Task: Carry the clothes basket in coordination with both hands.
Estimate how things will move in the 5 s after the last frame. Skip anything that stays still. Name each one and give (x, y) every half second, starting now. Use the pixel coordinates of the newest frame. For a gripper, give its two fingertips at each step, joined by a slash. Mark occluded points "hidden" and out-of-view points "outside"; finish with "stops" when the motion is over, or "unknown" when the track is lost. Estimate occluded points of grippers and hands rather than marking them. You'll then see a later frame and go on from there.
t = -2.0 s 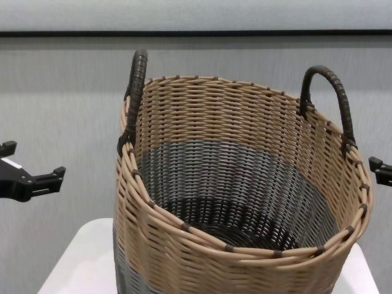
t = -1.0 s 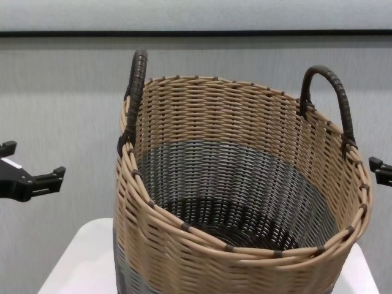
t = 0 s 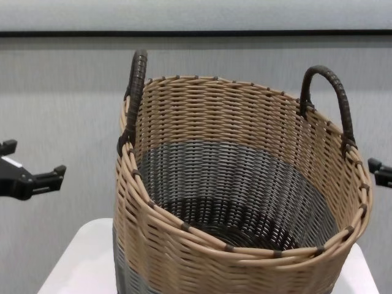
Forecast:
robot's left gripper: (15, 129)/(61, 154) (10, 94)/(60, 121) (23, 44)/(76, 71) (59, 24)/(109, 47) (89, 46)/(136, 66) (98, 68)/(145, 82) (101, 80)/(149, 90) (106, 85)/(153, 94) (105, 90)/(153, 100) (104, 86)/(151, 97) (103, 85)/(151, 96)
robot's right gripper: (367, 173)/outside (364, 204)/outside (360, 221)/outside (355, 224)/outside (351, 224)/(389, 197) (347, 224)/(385, 196) (346, 223)/(382, 195) (345, 223)/(382, 194) (346, 222)/(383, 193) (350, 217)/(388, 189) (373, 185)/outside

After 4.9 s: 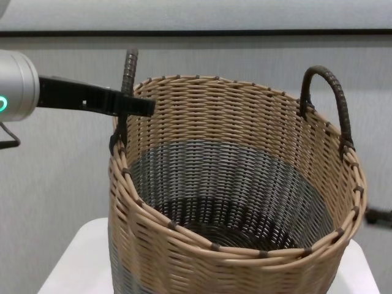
robot's right gripper: (367, 194)/outside outside outside outside outside (360, 99)/(391, 90) (325, 127)/(357, 119) (304, 133)/(337, 120) (296, 126)/(330, 111) (294, 118)/(328, 104) (296, 116)/(326, 104)

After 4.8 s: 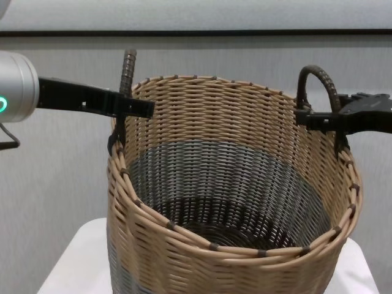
woven clothes basket: (230, 197) (230, 197) (230, 197) (229, 196) (228, 195) (228, 195) (234, 193) (245, 179) (255, 159) (260, 150) (260, 145)
robot's left gripper: (103, 86)/(151, 97) (104, 86)/(150, 97) (109, 87)/(145, 96) (117, 89)/(135, 93) (122, 91)/(127, 92) (124, 90)/(125, 90) (129, 71)/(131, 71) (132, 25)/(133, 25) outside outside outside
robot's right gripper: (294, 116)/(327, 104) (299, 115)/(324, 106) (306, 113)/(319, 108) (313, 112)/(317, 111) (316, 112)/(317, 111) (316, 111)/(317, 110) (322, 99)/(324, 98) (342, 66)/(343, 65) (364, 34)/(366, 33) (377, 11)/(379, 10) (382, 1)/(383, 0)

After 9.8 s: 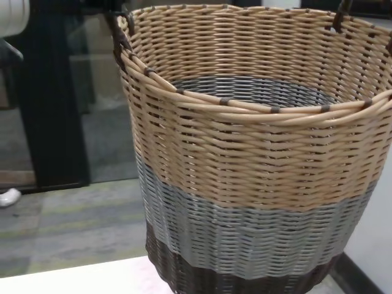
woven clothes basket: (258, 143) (258, 143) (258, 144) (258, 144) (257, 146) (242, 163) (190, 175) (156, 185) (139, 194) (123, 203) (118, 208)
robot's left gripper: outside outside outside outside outside outside (49, 3)/(51, 3) (9, 16)/(11, 17) outside outside outside
robot's right gripper: outside outside outside outside outside (349, 12)/(351, 11) (307, 39)/(308, 39) (269, 57)/(270, 56) (244, 66)/(246, 65) (225, 78)/(226, 77) (209, 89)/(210, 88)

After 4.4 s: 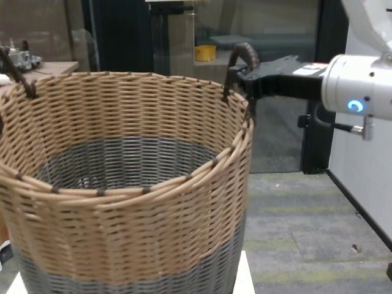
woven clothes basket: (124, 202) (119, 207) (114, 212) (113, 220) (114, 223) (113, 223) (113, 222) (112, 224) (105, 226) (93, 229) (89, 230)
robot's left gripper: outside outside outside outside outside outside outside outside outside outside outside/(2, 107)
robot's right gripper: (227, 76)/(228, 76) (210, 88)/(211, 87) (205, 95)/(206, 94) (206, 99)/(207, 99) (206, 100)/(207, 100) (206, 100)/(207, 99) (206, 99)/(208, 99) (205, 100)/(208, 98) (200, 102)/(210, 96) (192, 105)/(215, 93) (187, 108)/(221, 91)

